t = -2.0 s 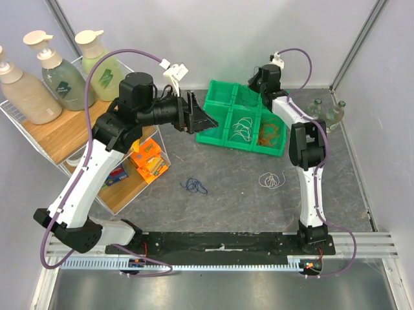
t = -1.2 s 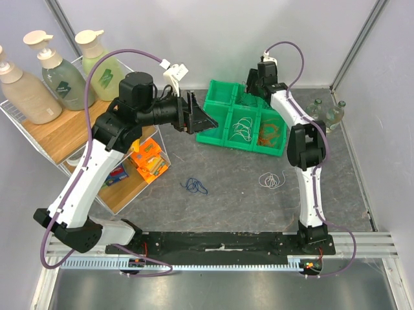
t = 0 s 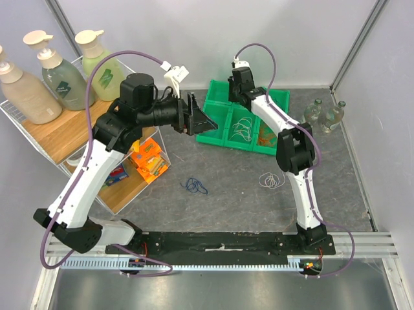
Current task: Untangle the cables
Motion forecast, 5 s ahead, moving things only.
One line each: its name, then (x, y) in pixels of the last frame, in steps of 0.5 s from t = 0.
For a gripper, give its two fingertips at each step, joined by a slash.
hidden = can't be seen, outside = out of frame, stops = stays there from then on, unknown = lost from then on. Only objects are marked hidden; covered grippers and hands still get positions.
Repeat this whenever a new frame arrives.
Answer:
white cable: (271, 180) (271, 180) (271, 180) (271, 180) (271, 180) (268, 180) (253, 149) (240, 122) (241, 128) stops
robot's left gripper: (206, 121)/(217, 126) (205, 124)/(217, 128) (204, 131)/(216, 134) (216, 137)/(226, 138) (233, 149)/(243, 150) (233, 145)/(243, 146) (228, 145)/(238, 146) (215, 156)/(227, 158) (207, 162)/(220, 164) (201, 181)/(214, 186) (192, 181)/(198, 183)
robot's right gripper: (233, 95)/(235, 95) (249, 89)/(249, 89) (244, 90)/(255, 89) (268, 117)/(289, 120) (270, 184)/(284, 186) (270, 186)/(273, 186) (255, 155)/(255, 155) (244, 123)/(244, 123) (244, 122)/(248, 122) (249, 132)/(263, 132) (263, 164)/(277, 164)

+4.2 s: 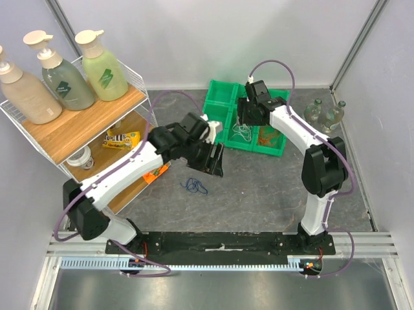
dark blue cable: (195, 186) (195, 186) (198, 186) (218, 176) (233, 162) (248, 150) (268, 148) (282, 135) (298, 123) (283, 112) (262, 101)
blue cable: (194, 186) (194, 186) (197, 186) (217, 175) (231, 161) (244, 147) (240, 136) (234, 134) hidden hidden (211, 128)
robot's left gripper: (207, 171)/(221, 175) (194, 181)/(205, 184) (195, 184)/(195, 184) (228, 161)/(228, 161) (242, 147)/(242, 147) (243, 141)/(243, 141) (230, 127)/(230, 127) (224, 127)/(224, 127) (221, 131)/(221, 131) (222, 133)/(228, 134) (207, 128)/(216, 134)
robot's right gripper: (240, 123)/(254, 123) (260, 156)/(275, 156) (262, 164)/(276, 165) (239, 169)/(249, 167) (251, 152)/(253, 151) (250, 151)/(251, 151) (276, 149)/(276, 149) (290, 137)/(290, 137) (304, 121)/(304, 121) (292, 115)/(292, 115) (268, 100)/(268, 100)

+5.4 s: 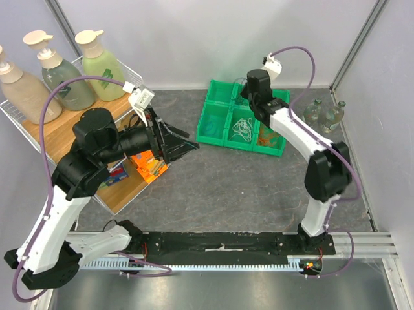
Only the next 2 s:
dark blue cable: (240, 89) (225, 87) (221, 96) stops
robot's left gripper: (190, 134)/(199, 143) (179, 139)/(190, 148) (180, 135)/(191, 142) (199, 135)/(208, 143) (210, 131)/(217, 138)
robot's right gripper: (249, 86)/(249, 86) (234, 80)/(234, 80) (224, 87)/(231, 88) (230, 86)/(246, 88) (278, 135)/(302, 137)

